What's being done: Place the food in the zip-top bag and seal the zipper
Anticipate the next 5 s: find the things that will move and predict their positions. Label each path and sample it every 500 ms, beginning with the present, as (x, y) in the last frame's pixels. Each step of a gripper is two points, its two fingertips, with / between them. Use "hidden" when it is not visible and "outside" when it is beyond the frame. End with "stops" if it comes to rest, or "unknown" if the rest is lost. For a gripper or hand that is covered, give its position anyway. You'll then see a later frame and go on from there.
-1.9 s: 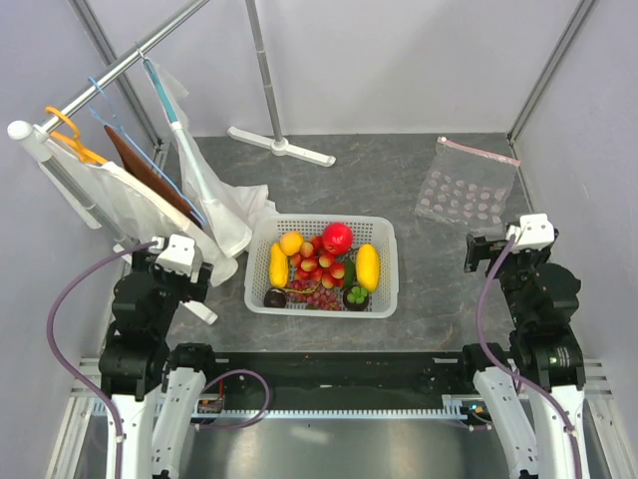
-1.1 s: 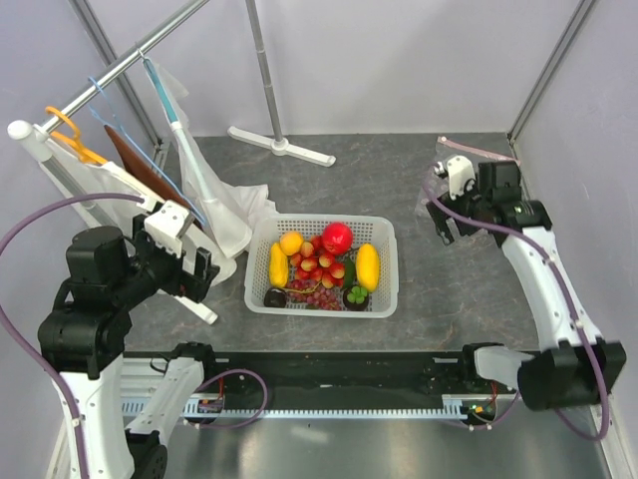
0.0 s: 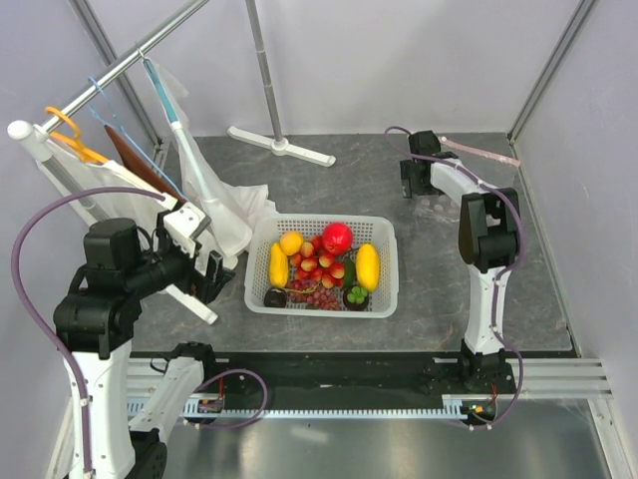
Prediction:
clear zip-top bag with pink dots: (467, 184) (463, 193) (421, 191) (410, 220) (411, 229) (408, 224) (395, 220) (403, 210) (396, 194) (415, 218) (403, 229)
robot's left gripper: (203, 245)/(234, 270) (214, 241)/(241, 268) (256, 201)/(271, 240) (308, 202)/(315, 243) (312, 236)/(314, 275) (339, 238)/(343, 274) (344, 238)/(344, 238) (340, 210)/(340, 210) (332, 211)/(332, 211) (351, 217)/(351, 217) (323, 224)/(329, 259)
robot's right gripper: (415, 196)/(441, 193) (427, 196)/(427, 196) (436, 183)/(436, 183) (444, 216)/(444, 216) (445, 212)/(445, 212) (445, 203)/(445, 203) (417, 195)/(438, 159) (415, 185)/(444, 150) (413, 206)/(433, 163) (390, 205)/(393, 187) (395, 230)/(395, 230)

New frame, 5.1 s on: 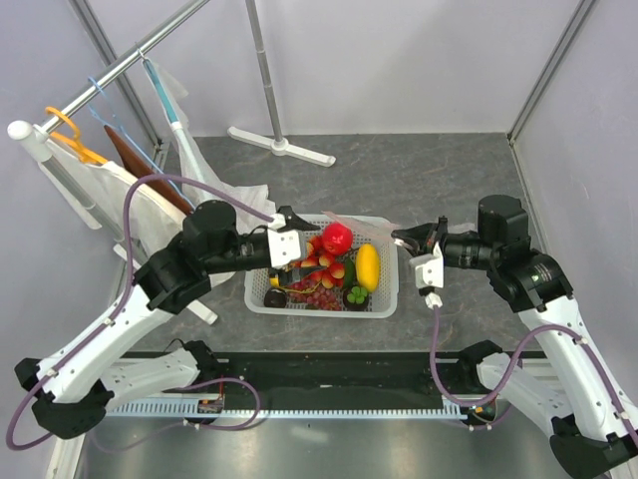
clear zip-top bag with pink dots: (399, 232) (397, 242) (400, 244) (403, 244) (405, 249) stops
robot's left gripper: (322, 229)/(327, 265) (341, 234)/(343, 258) (349, 249)/(349, 264) (353, 250)/(353, 262) (355, 251)/(354, 262) (359, 258)/(358, 273) (361, 255)/(360, 269) (364, 254)/(363, 267) (361, 253)/(360, 267) (363, 258)/(362, 271) (345, 249)/(345, 257)
robot's right gripper: (393, 234)/(393, 234) (391, 254)/(391, 254) (392, 258)/(392, 258) (392, 259)/(392, 259) (393, 265)/(393, 265) stops

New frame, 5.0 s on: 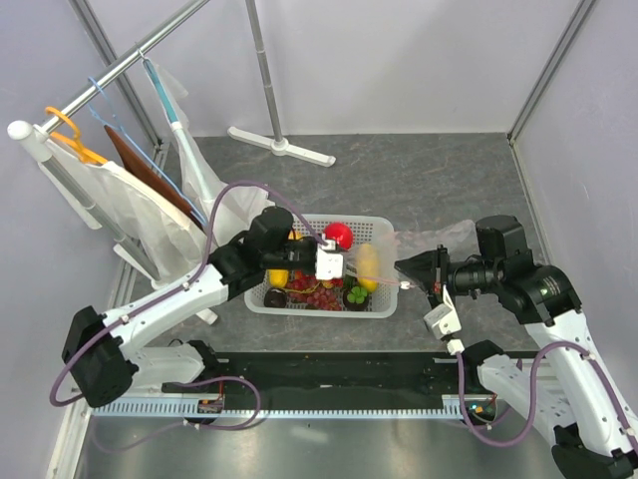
clear zip-top bag with pink dots: (408, 252) (399, 256) (401, 243) (411, 253) (417, 246) (415, 238) (414, 233) (414, 236) (418, 227) (412, 225) (408, 227)
robot's left gripper: (348, 252)/(347, 260) (346, 222)/(346, 222) (354, 196)/(354, 196) (360, 209)/(360, 209) (362, 208)/(362, 208) (364, 209)/(364, 209) (365, 215)/(365, 215) (365, 215)/(366, 218) (344, 193)/(358, 210) (354, 214)/(373, 219) (369, 233)/(387, 233)
robot's right gripper: (395, 267)/(395, 267) (401, 285)/(401, 242) (410, 251)/(427, 214) (388, 219)/(406, 204) (383, 236)/(402, 216) (390, 226)/(400, 215) (398, 226)/(400, 223) (404, 233)/(404, 233) (414, 225)/(414, 225) (397, 228)/(397, 228) (392, 225)/(392, 225)

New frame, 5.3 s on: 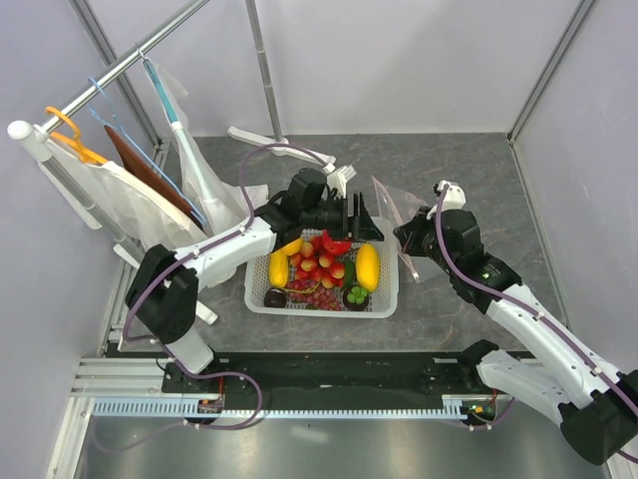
clear zip-top bag with pink dots: (409, 230) (407, 230) (412, 228) (416, 231) (416, 238) (419, 238) (419, 238) (419, 237) (420, 235) (429, 239) (437, 240)
red apple: (337, 237) (337, 237) (337, 237) (337, 237) (337, 237) (337, 237) (338, 238) (357, 228) (389, 219) (405, 219) (427, 234)
robot's left gripper: (367, 238)/(383, 237) (375, 233)/(390, 231) (380, 233)/(380, 233) (375, 224)/(375, 224) (359, 233)/(371, 239) (323, 216)/(343, 235) (327, 229)/(347, 247) (338, 228)/(353, 242) (384, 206)/(395, 218) (386, 218)/(401, 227) (389, 225)/(409, 244)
robot's right gripper: (397, 230)/(397, 230) (398, 230)/(398, 230) (412, 225)/(412, 225) (435, 216)/(435, 216) (425, 235)/(425, 235) (422, 235)/(422, 235) (421, 235)/(421, 235) (417, 236)/(417, 236) (417, 230)/(417, 230) (422, 224)/(422, 224) (429, 218)/(429, 218)

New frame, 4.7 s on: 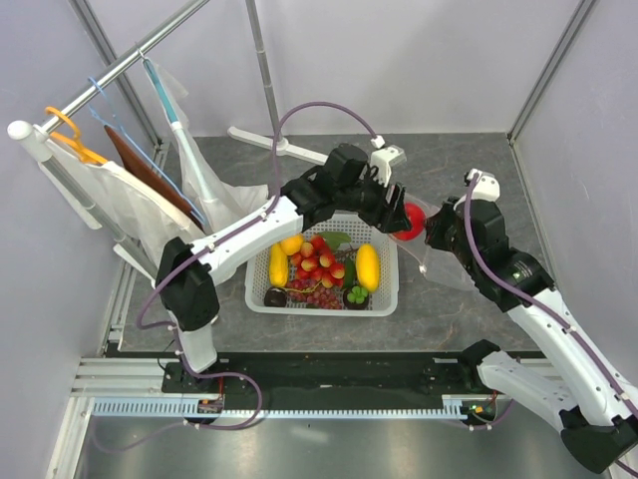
red apple: (407, 221) (442, 244) (452, 253) stops
yellow mango: (367, 266) (367, 266) (367, 266) (367, 266) (368, 265) (369, 264) (363, 257) (325, 252) (314, 257) (345, 214) (391, 186)
robot's left gripper: (394, 216)/(411, 228) (359, 206)/(377, 223) (348, 245)/(369, 256) (355, 262)/(376, 265) (356, 262)/(378, 262) (359, 257)/(374, 256) (355, 253)/(370, 253) (321, 233)/(336, 242) (306, 247)/(327, 263) (332, 218)/(352, 231) (393, 185)/(412, 187)
robot's right gripper: (427, 221)/(427, 221) (433, 218)/(433, 218) (442, 225)/(442, 225) (444, 225)/(444, 225) (442, 227)/(442, 227) (439, 228)/(439, 228) stops

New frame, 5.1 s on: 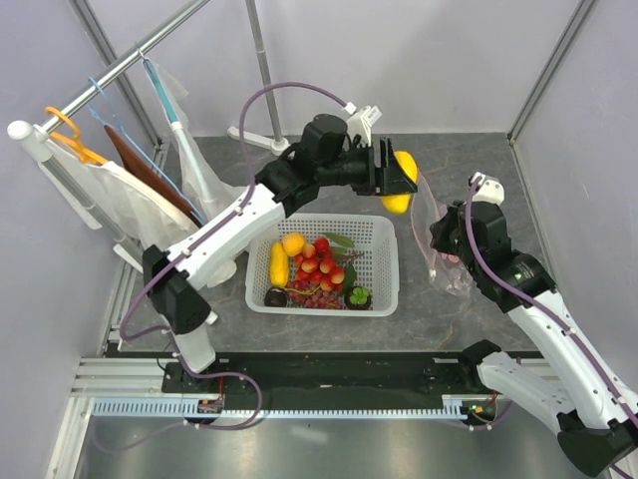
yellow mango: (400, 182) (409, 205) (400, 223) (415, 236) (437, 248) stops
red lychee bunch with leaves: (323, 264) (323, 264) (323, 264) (323, 264) (323, 264) (323, 264) (323, 264) (325, 264) (328, 264) (356, 261) (362, 259)
robot's left gripper: (398, 188)/(417, 189) (407, 211)/(427, 210) (390, 229)/(411, 231) (390, 228)/(420, 233) (375, 198)/(404, 206) (330, 218)/(340, 238) (359, 255)/(361, 273) (362, 248)/(363, 266) (363, 256)/(363, 256) (373, 221)/(373, 221) (374, 226)/(377, 245)

